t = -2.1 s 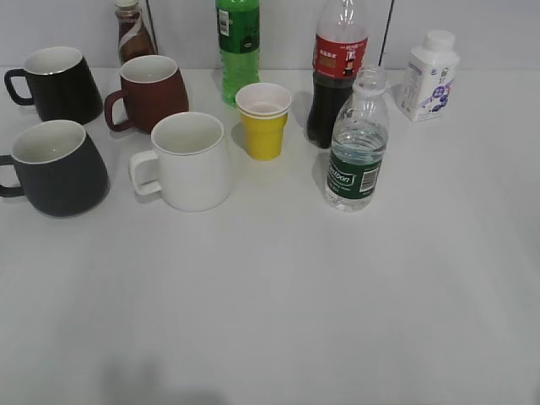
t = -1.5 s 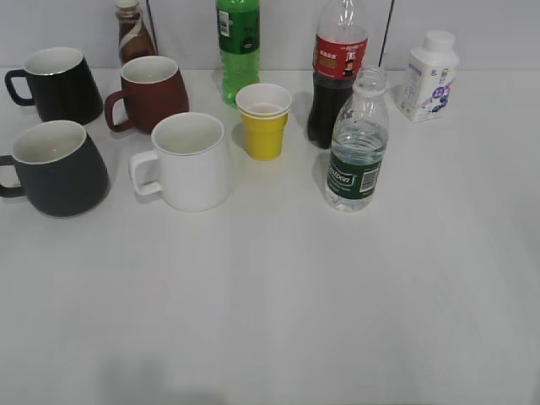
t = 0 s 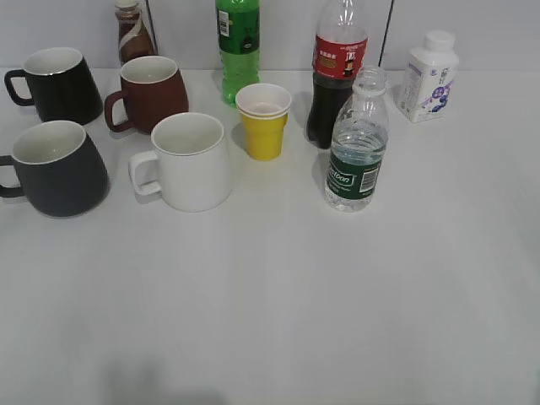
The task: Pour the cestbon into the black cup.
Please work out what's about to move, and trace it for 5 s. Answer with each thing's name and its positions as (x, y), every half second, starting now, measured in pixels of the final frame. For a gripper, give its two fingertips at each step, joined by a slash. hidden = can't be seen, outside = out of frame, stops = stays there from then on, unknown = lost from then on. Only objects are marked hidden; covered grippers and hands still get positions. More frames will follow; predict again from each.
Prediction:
dark gray mug: (57, 168) (57, 168) (57, 168) (57, 168) (57, 168) (57, 168) (54, 165) (52, 168) (42, 141) (34, 120) (49, 129)
robot's left gripper: outside outside outside outside outside outside/(2, 181) outside/(13, 160) (11, 159)/(14, 159) outside outside outside
robot's right gripper: outside outside outside outside outside outside outside outside outside outside (388, 176)/(436, 159)

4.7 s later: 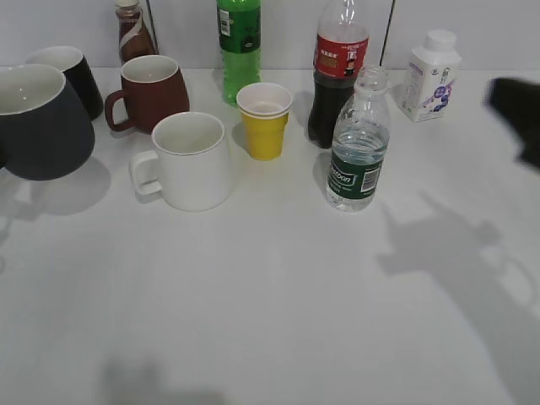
dark gray mug: (35, 121) (57, 133) (79, 145) (126, 169) (177, 198) (206, 221) (213, 227) (213, 235) (213, 239) (222, 236) (227, 235)
Cestbon water bottle: (357, 143) (357, 143) (357, 143) (351, 119) (342, 95) (327, 115) (318, 118) (320, 120) (320, 107) stops
robot's left gripper: outside outside (31, 106)/(34, 107) (86, 126)/(89, 127) (152, 150)/(155, 152) (188, 170)/(190, 172) (188, 169)/(191, 171) (189, 176)/(191, 178) (187, 181)/(190, 183) (198, 177)/(200, 179) (202, 178)/(204, 181)
robot's right gripper: (503, 91)/outside (375, 177)/(428, 162) (334, 164)/(382, 154) (327, 159)/(361, 150) (314, 129)/(345, 97) (307, 145)/(329, 103) (295, 141)/(307, 93) (307, 133)/(312, 84) (307, 114)/(312, 64) (308, 111)/(309, 61) (310, 110)/(306, 62)

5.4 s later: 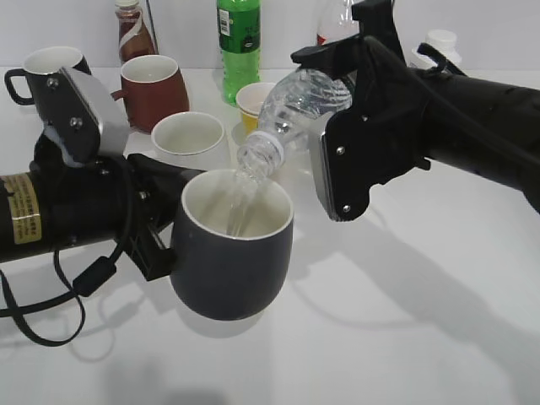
dark gray mug: (228, 244) (228, 245) (228, 246) (188, 193) (135, 124) (68, 75) (59, 121) (70, 155) (73, 160) stops
Cestbon water bottle: (317, 107) (316, 104) (315, 100) (336, 87) (365, 74) (390, 67) (395, 67) (395, 67) (396, 67) (397, 77) (400, 112)
robot's left gripper: (205, 184)/(207, 186) (205, 184)/(208, 187) (206, 185)/(208, 187) (205, 181)/(207, 184) (146, 114)/(149, 116) (9, 49)/(12, 50) (9, 102)/(12, 103) (25, 153)/(28, 153) (21, 147)/(37, 149) (11, 157)/(31, 159) outside/(10, 166)
robot's right gripper: (310, 105)/(304, 57) (309, 100)/(304, 51) (309, 98)/(304, 50) (300, 121)/(320, 76) (316, 95)/(353, 73) (356, 93)/(394, 78) (356, 94)/(394, 79) (356, 94)/(394, 79) (356, 94)/(395, 80) (357, 93)/(396, 80) (405, 122)/(444, 116)

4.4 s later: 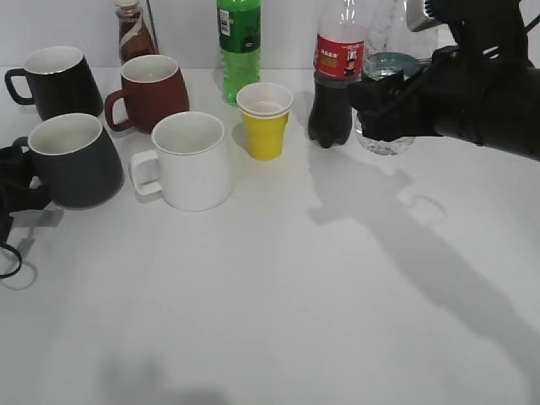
Cestbon water bottle: (397, 67) (399, 102) (401, 138) (402, 153) stops
robot's left gripper: (16, 158)/(34, 160) outside/(16, 168) outside outside outside outside stops
robot's right gripper: (357, 93)/(396, 80) (396, 102)/(436, 95) (372, 173)/(406, 164) (371, 127)/(423, 114) (484, 32)/outside outside stops

